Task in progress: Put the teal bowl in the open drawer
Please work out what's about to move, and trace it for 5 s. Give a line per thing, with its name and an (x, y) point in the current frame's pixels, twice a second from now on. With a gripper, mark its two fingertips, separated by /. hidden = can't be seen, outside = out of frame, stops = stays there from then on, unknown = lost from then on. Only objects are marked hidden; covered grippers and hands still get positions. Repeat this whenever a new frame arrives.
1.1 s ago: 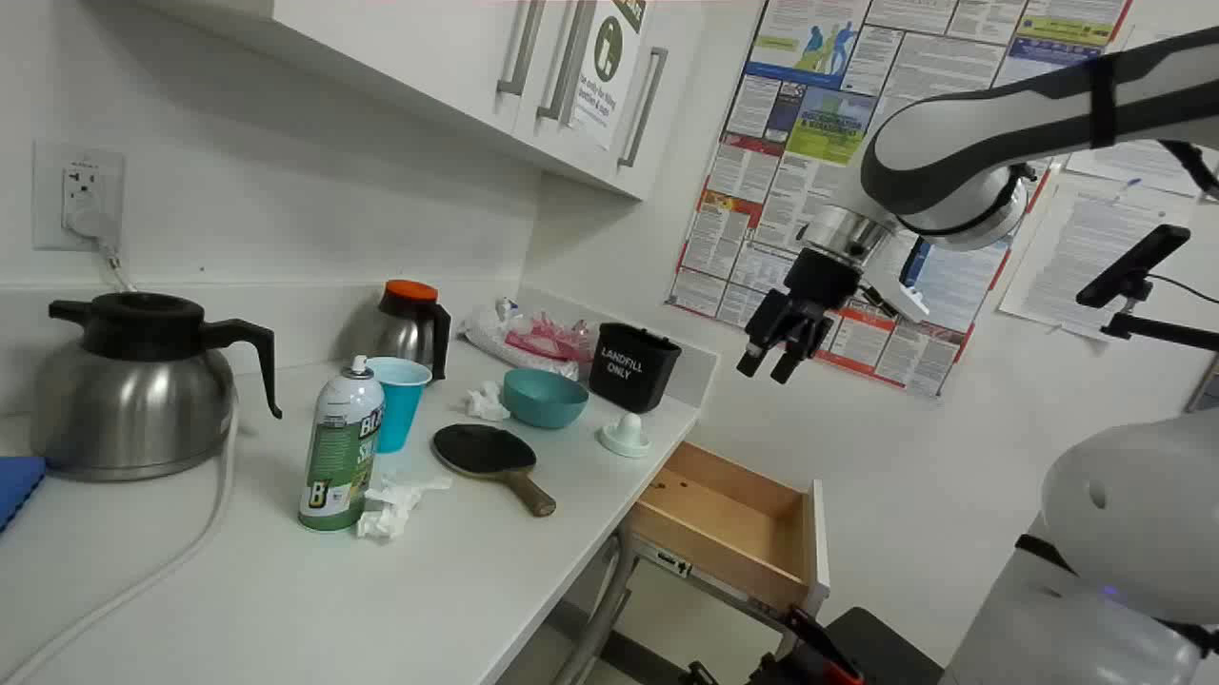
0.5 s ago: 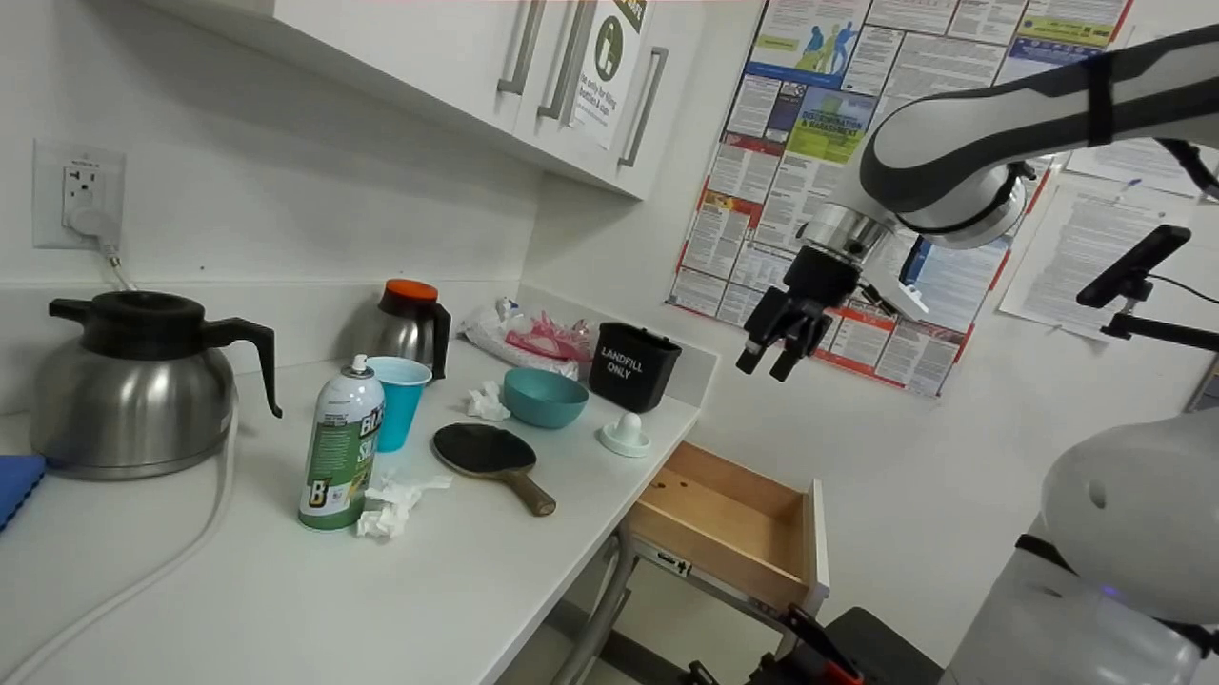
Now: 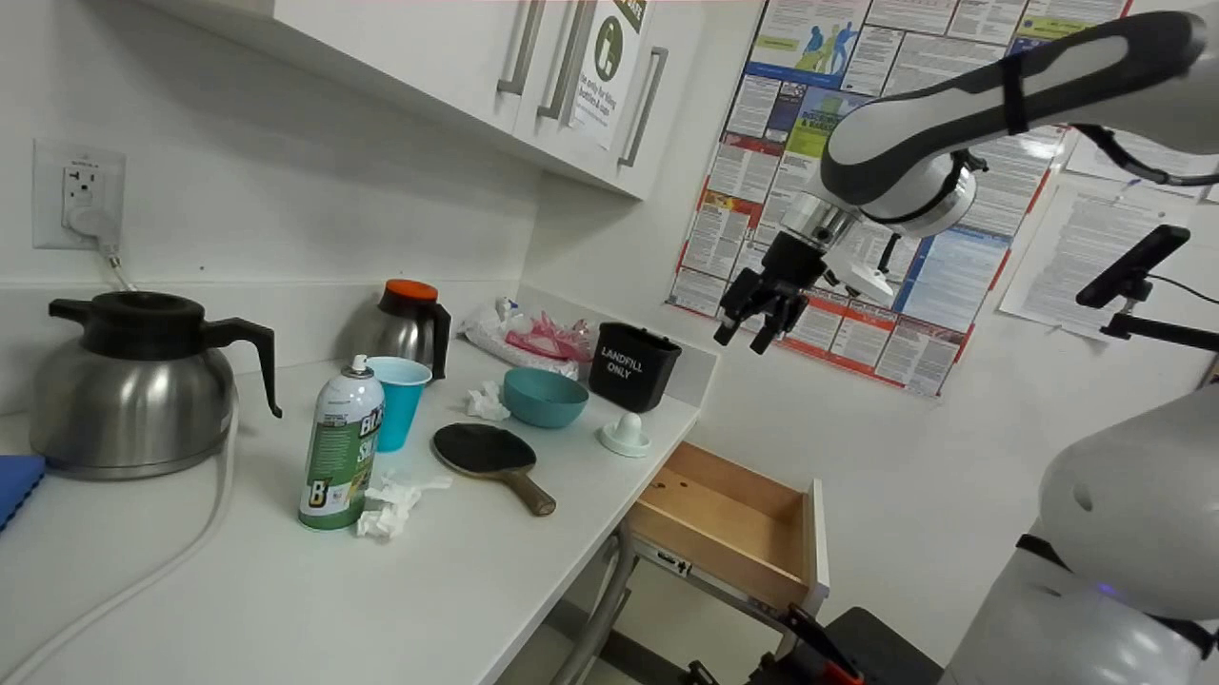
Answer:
gripper: (752, 349)/(720, 341) (713, 338)/(678, 330) (689, 347)/(654, 338) (680, 345)/(645, 337) (650, 345)/(615, 339) (625, 365)/(592, 359) (605, 372)/(573, 365) (593, 389)/(561, 383) (581, 397)/(563, 394) (573, 394)/(571, 394) (579, 382)/(578, 381)

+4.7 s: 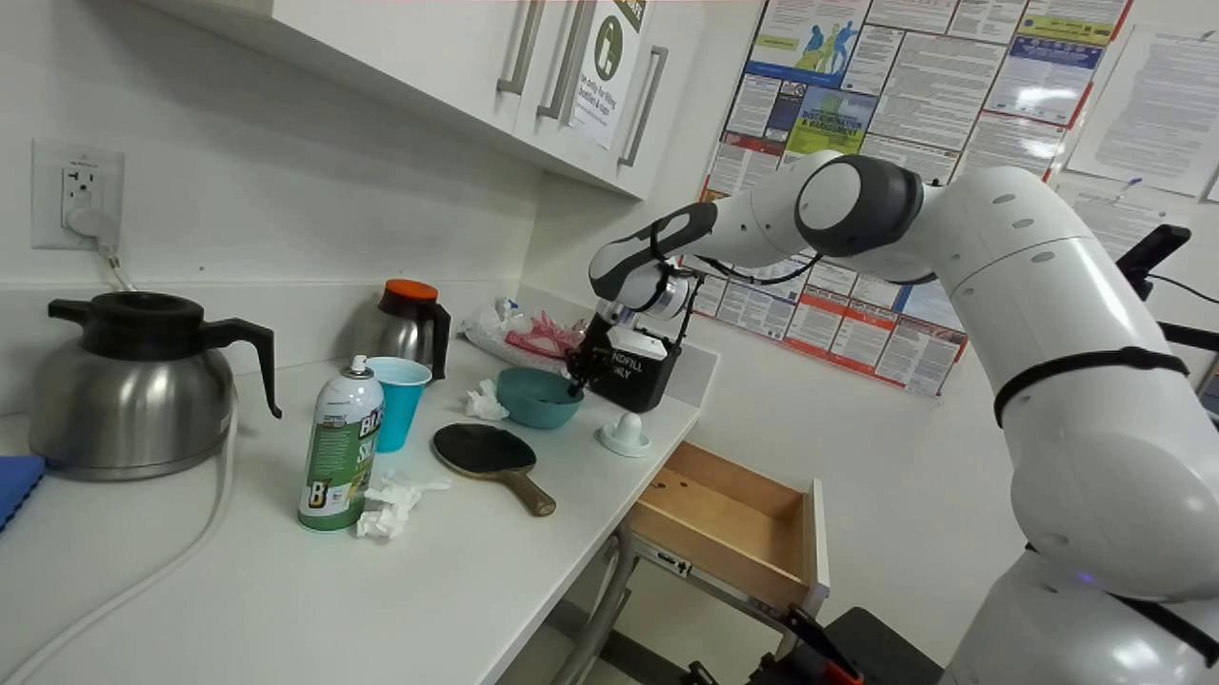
teal bowl: (539, 398) (564, 373) (621, 371) (700, 400) (736, 410) (763, 422) (758, 439) (752, 456) (742, 471) (717, 485) (706, 504)
gripper: (573, 393)/(572, 393) (594, 367)/(593, 367) (646, 366)/(645, 365) (725, 392)/(724, 392) (770, 407)/(770, 407) (776, 407)/(775, 407) (777, 414)/(776, 415) (769, 434)/(769, 435) (750, 457)/(750, 458) (725, 470)/(725, 471) (717, 489)/(716, 489)

